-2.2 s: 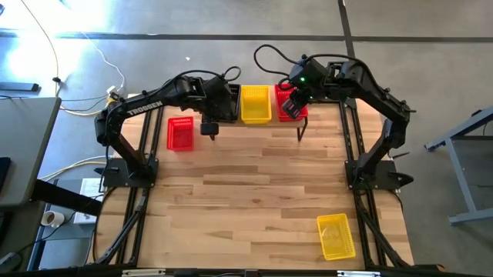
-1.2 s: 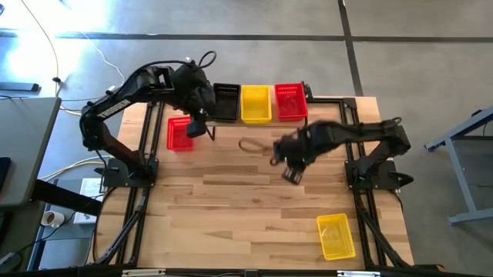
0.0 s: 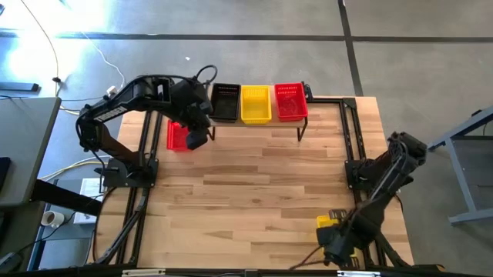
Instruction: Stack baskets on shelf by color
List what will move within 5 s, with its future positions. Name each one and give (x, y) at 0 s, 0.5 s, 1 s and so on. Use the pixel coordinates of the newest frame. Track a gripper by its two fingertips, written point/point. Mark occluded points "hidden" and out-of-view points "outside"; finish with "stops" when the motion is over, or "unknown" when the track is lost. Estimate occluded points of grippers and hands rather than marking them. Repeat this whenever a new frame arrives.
yellow plastic basket: (336, 236) (336, 236) (334, 234) (336, 229) (319, 234) (289, 218) (261, 180) (255, 122) (261, 82) (262, 80) (259, 91)
robot's left gripper: (207, 125)/(209, 133) (207, 133)/(209, 141) (206, 130)/(209, 138) (206, 128)/(209, 136) (204, 117)/(208, 125) stops
robot's right gripper: (339, 248)/(338, 242) (343, 260)/(342, 254) (344, 259)/(343, 253) (342, 252)/(342, 252) (328, 258)/(328, 258) (297, 235)/(297, 235) (269, 197)/(269, 197) (266, 145)/(266, 145) (274, 99)/(274, 99) (270, 97)/(270, 97) (265, 108)/(265, 108)

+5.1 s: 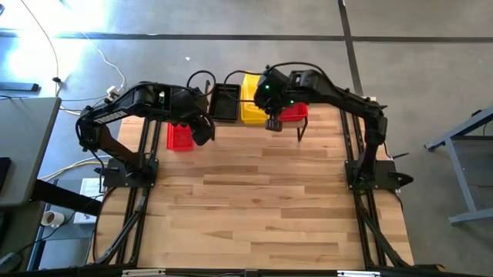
robot's left gripper: (201, 116)/(206, 123) (201, 116)/(207, 123) (201, 116)/(206, 123) (201, 116)/(206, 123) (199, 120)/(204, 127) (194, 135)/(198, 143) (184, 147)/(188, 155) (178, 152)/(181, 160) (180, 146)/(183, 153) stops
robot's right gripper: (264, 110)/(264, 110) (265, 112)/(265, 112) (266, 110)/(266, 110) (264, 111)/(265, 106) (263, 114)/(263, 109) (267, 103)/(268, 97) (270, 99)/(271, 94) stops

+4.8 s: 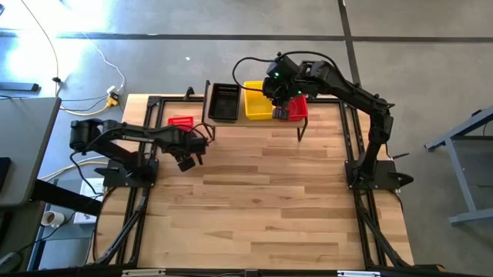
red plastic basket: (180, 133) (179, 134) (179, 138) (187, 146) (203, 165) (216, 170) (220, 160) (222, 162) (222, 160) stops
robot's left gripper: (178, 145)/(181, 151) (180, 150)/(180, 151) (183, 153)/(183, 153) (187, 160)/(187, 160) (197, 180)/(197, 180) (205, 187)/(205, 187) (211, 179)/(211, 179) (212, 180)/(212, 180) (213, 177)/(213, 177) stops
robot's right gripper: (271, 100)/(272, 95) (271, 100)/(272, 95) (271, 100)/(272, 95) (271, 106)/(273, 101) (262, 134)/(264, 130) (259, 164)/(261, 159) (253, 159)/(256, 155) (244, 158)/(249, 155) (240, 161)/(244, 159) (237, 162)/(242, 161) (237, 159)/(239, 159)

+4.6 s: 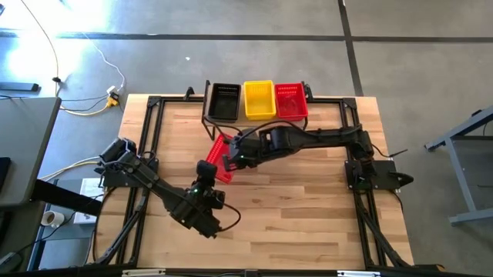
red plastic basket: (223, 158) (221, 156) (226, 157) (231, 160) (246, 153) (265, 127) (284, 96) (296, 80) (295, 82) (292, 85) (291, 88)
robot's left gripper: (215, 173)/(215, 174) (215, 174)/(215, 174) (214, 174)/(214, 175) (212, 174)/(210, 183) (212, 173)/(210, 182) (213, 153)/(214, 162) (208, 123)/(211, 132) (203, 108)/(207, 117) stops
robot's right gripper: (237, 162)/(241, 161) (238, 159)/(239, 159) (240, 158)/(240, 158) (245, 153)/(245, 153) (258, 146)/(258, 146) (275, 127)/(275, 127) (299, 91)/(299, 91) (311, 75)/(311, 75) (309, 82)/(309, 82) (303, 86)/(303, 86) (302, 89)/(302, 89)

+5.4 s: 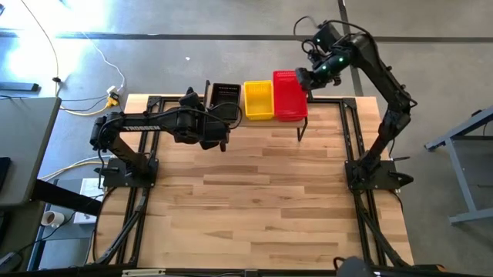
robot's left gripper: (203, 110)/(207, 119) (203, 111)/(207, 119) (203, 111)/(207, 120) (203, 112)/(207, 121) (203, 112)/(207, 121) (203, 112)/(206, 121) (203, 112)/(206, 121) (202, 114)/(206, 123) (196, 125)/(200, 134) stops
robot's right gripper: (301, 92)/(301, 92) (304, 88)/(304, 88) (301, 90)/(301, 90) (303, 90)/(303, 90) (301, 91)/(301, 91) (301, 91)/(301, 91) (299, 91)/(304, 91) (298, 99)/(303, 97) (277, 108)/(282, 105) (254, 107)/(258, 104) (247, 112)/(252, 110)

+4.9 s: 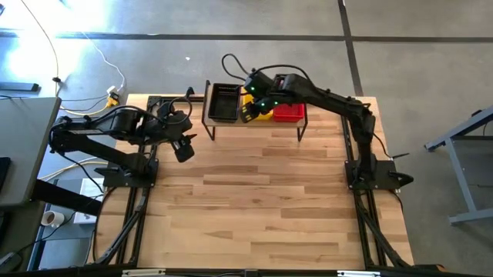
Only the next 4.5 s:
robot's left gripper: (193, 125)/(197, 134) (193, 125)/(197, 134) (193, 125)/(197, 134) (193, 125)/(197, 134) (189, 123)/(193, 132) (185, 127)/(188, 136) (190, 144)/(191, 152) (195, 152)/(194, 160) stops
robot's right gripper: (248, 113)/(253, 110) (245, 101)/(250, 100) (248, 101)/(251, 100) (244, 103)/(247, 102) (250, 101)/(253, 100) (252, 103)/(255, 101) (259, 117)/(262, 114) (265, 112)/(268, 109) (307, 85)/(310, 82) (333, 91)/(337, 88)

